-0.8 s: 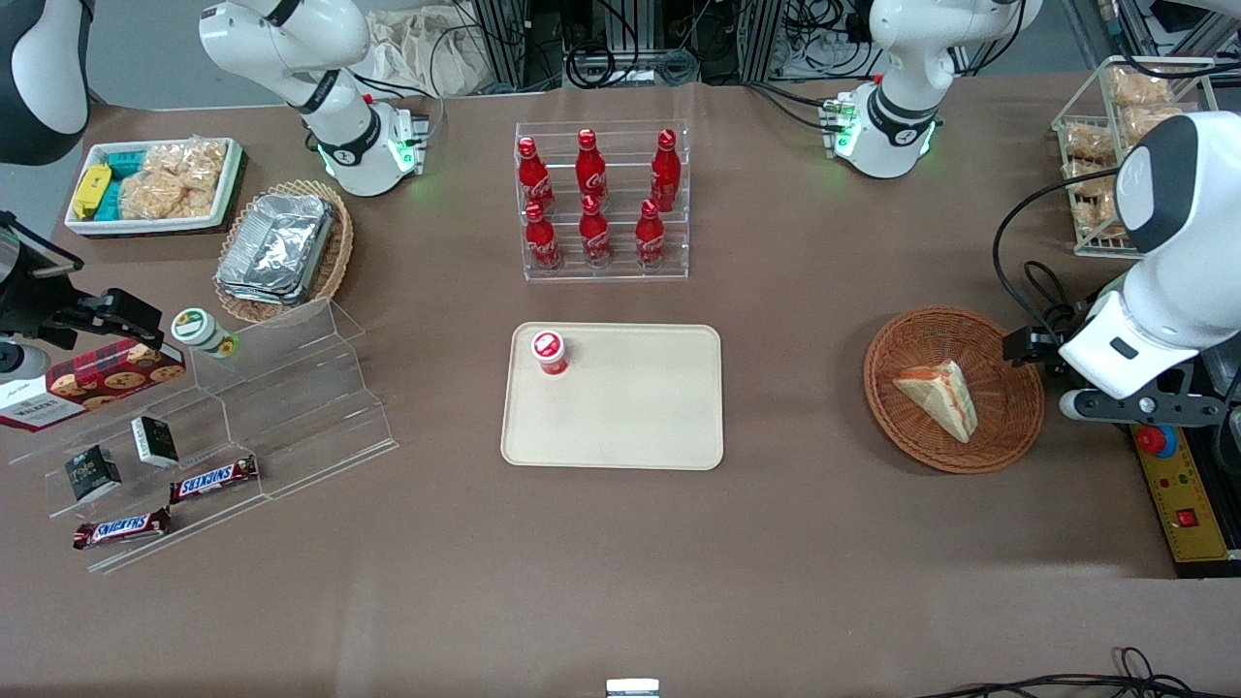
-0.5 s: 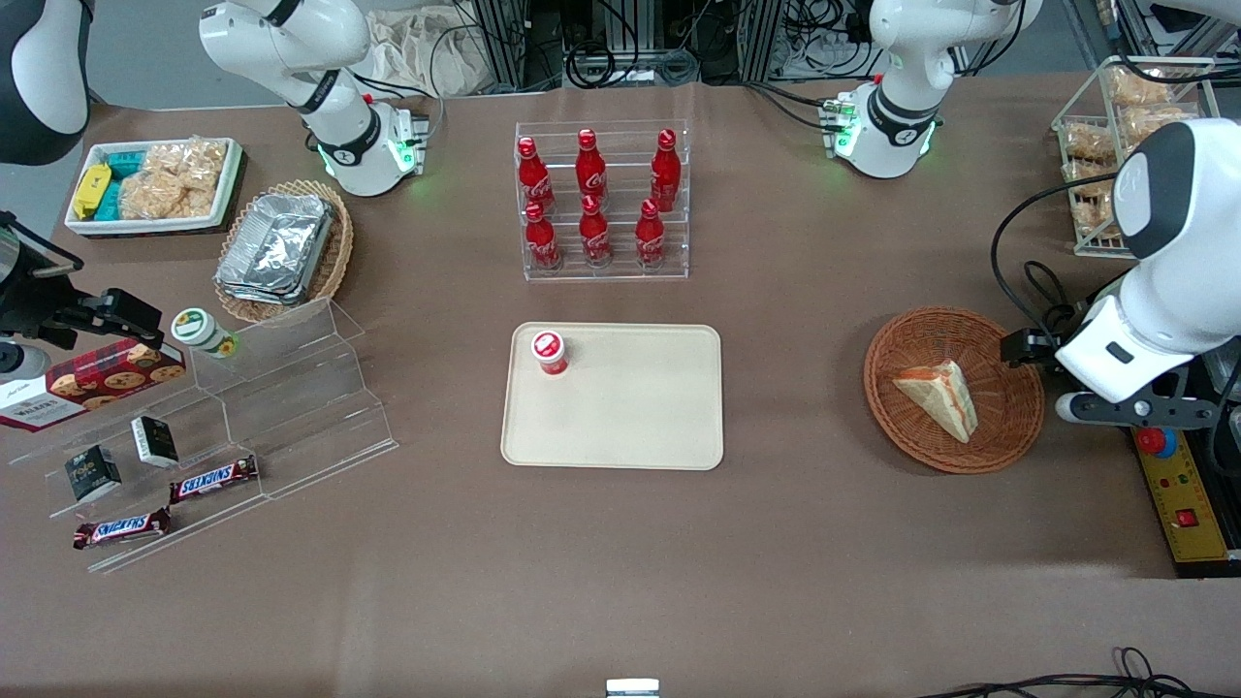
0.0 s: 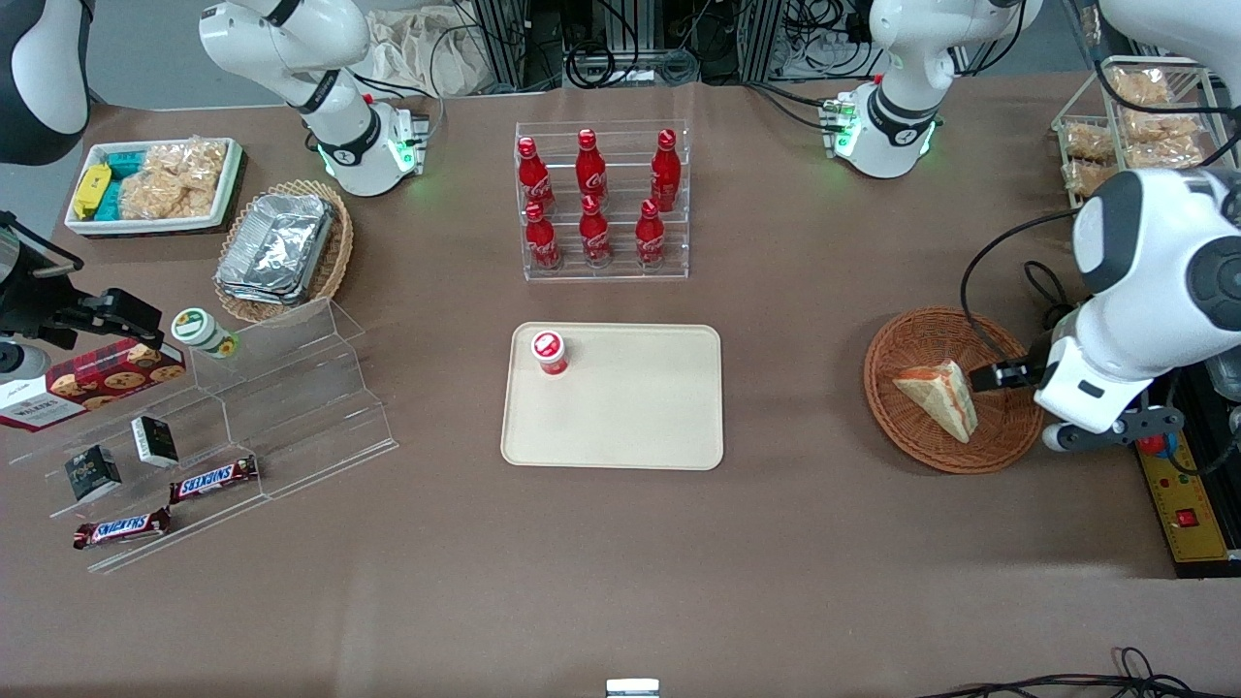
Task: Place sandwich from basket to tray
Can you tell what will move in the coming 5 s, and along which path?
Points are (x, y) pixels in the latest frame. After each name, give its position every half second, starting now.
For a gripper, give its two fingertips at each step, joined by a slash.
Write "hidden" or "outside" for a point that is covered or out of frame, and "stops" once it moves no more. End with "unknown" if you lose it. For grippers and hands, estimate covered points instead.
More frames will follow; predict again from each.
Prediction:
triangular sandwich: (940, 397) (940, 397) (940, 397) (940, 397) (951, 400) (970, 374) (822, 349) hidden hidden hidden (686, 403)
gripper: (984, 395)/(1050, 381) (955, 419)/(994, 379) (954, 409)/(988, 370) (938, 409)/(970, 372) (950, 407)/(963, 392) (971, 377)/(982, 369) (821, 347)/(835, 343) (713, 382)/(725, 381) (688, 389)/(699, 390) (670, 406)/(708, 408) (714, 428)/(774, 425)

